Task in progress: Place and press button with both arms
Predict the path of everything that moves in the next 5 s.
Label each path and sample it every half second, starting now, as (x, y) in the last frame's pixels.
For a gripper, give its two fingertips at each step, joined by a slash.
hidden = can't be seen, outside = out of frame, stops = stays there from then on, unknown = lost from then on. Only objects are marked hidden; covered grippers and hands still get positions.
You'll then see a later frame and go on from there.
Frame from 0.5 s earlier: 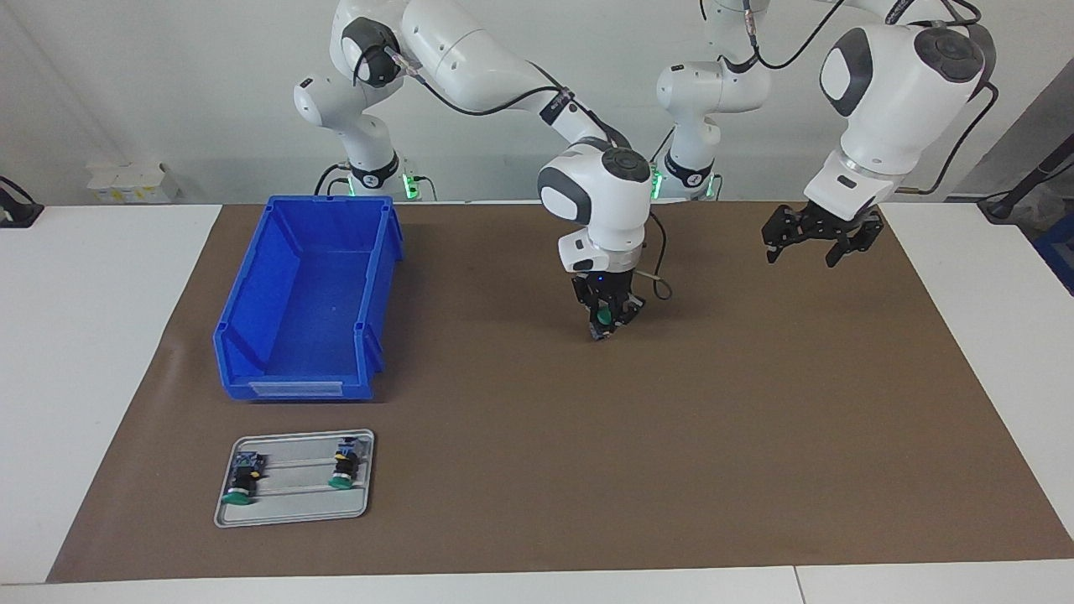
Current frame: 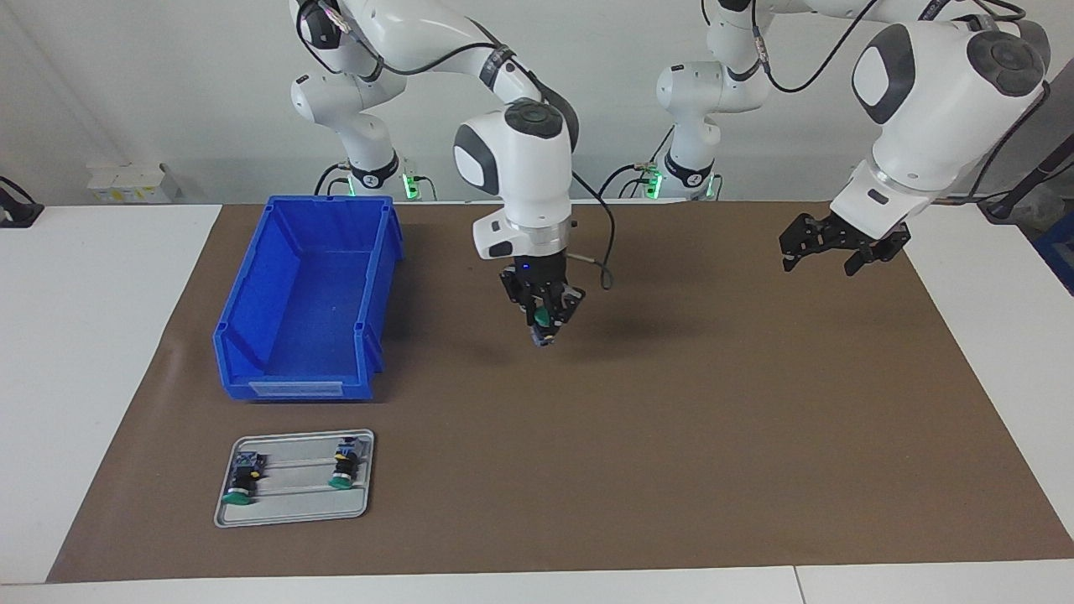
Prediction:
green push button: (542, 327) (451, 329) (359, 331) (305, 340) (308, 354) stops
robot's right gripper: (530, 324)/(550, 332) (406, 310)/(428, 317) (295, 325)/(317, 326) (287, 340)/(307, 337) (299, 354)/(319, 349) (296, 361)/(319, 356) (280, 356)/(325, 349) (271, 320)/(319, 321) (250, 264)/(303, 270) (254, 233)/(313, 236) (258, 237)/(316, 241)

